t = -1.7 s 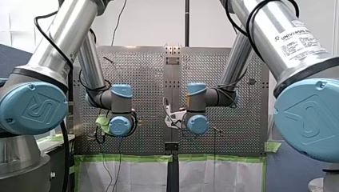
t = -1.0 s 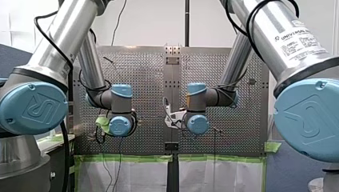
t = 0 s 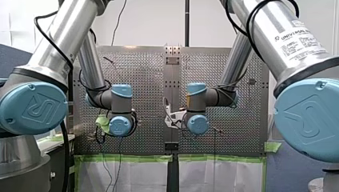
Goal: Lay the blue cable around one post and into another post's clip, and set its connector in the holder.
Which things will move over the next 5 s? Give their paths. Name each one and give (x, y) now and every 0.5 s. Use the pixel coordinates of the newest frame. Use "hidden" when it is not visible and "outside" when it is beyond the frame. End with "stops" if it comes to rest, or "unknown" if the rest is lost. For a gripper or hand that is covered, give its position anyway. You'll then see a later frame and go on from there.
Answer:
blue cable: (129, 127) (129, 127) (129, 127) (129, 127) (129, 127) (129, 127) (129, 128) (129, 128) (130, 127) (133, 124) (132, 116)
robot's left gripper: (133, 117) (133, 117) (133, 117) (133, 117) (133, 117) (133, 118) (134, 119) (134, 119) (134, 119) (142, 111) (138, 103)
robot's right gripper: (182, 113) (182, 113) (182, 113) (182, 113) (182, 113) (182, 113) (182, 113) (182, 112) (183, 115) (184, 109) (182, 86)

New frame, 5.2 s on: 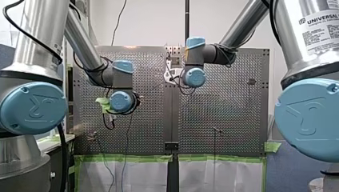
blue cable: (131, 112) (122, 105) (112, 97) (103, 87) (102, 82) (101, 79) (97, 79) (92, 80) (92, 80) (95, 80) (95, 81)
robot's left gripper: (137, 100) (131, 88) (117, 68) (106, 48) (103, 40) (101, 41) (94, 45) (89, 48) (93, 45) (93, 53) (93, 59)
robot's right gripper: (180, 76) (175, 64) (169, 59) (161, 65) (156, 54) (153, 42) (147, 44) (140, 43) (139, 43) (143, 32) (144, 33)

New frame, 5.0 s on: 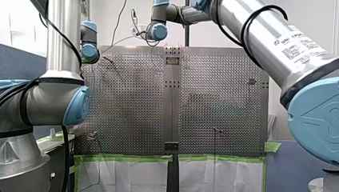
blue cable: (95, 81) (96, 81) (96, 79) (96, 77) (98, 73) (100, 68) (106, 62) (116, 61) (125, 66) (132, 73) (138, 80)
robot's left gripper: (93, 59) (93, 64) (95, 69) stops
robot's right gripper: (144, 33) (150, 42) (158, 56) (171, 60) (182, 66) (193, 75) (203, 83) (215, 91) (225, 98) (234, 118) (246, 133)

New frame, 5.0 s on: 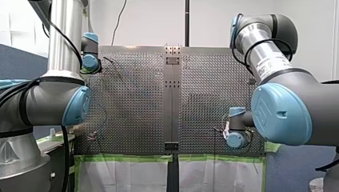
blue cable: (138, 80) (147, 90) (147, 95) (146, 100) (147, 103) (150, 101) (150, 104) (148, 108) stops
robot's right gripper: (246, 133) (258, 138) (263, 127) (243, 126) (241, 142) (245, 152) (250, 150) (234, 144) (236, 143) (236, 136) (242, 133)

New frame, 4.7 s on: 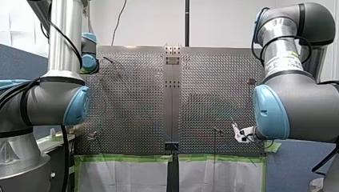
robot's left gripper: (95, 69) (95, 69) (96, 69) (96, 71) (97, 66) (97, 70) (96, 68) (96, 67) (97, 65) (98, 56) (96, 44)
robot's right gripper: (238, 133) (244, 131) (250, 126) (253, 121) stops

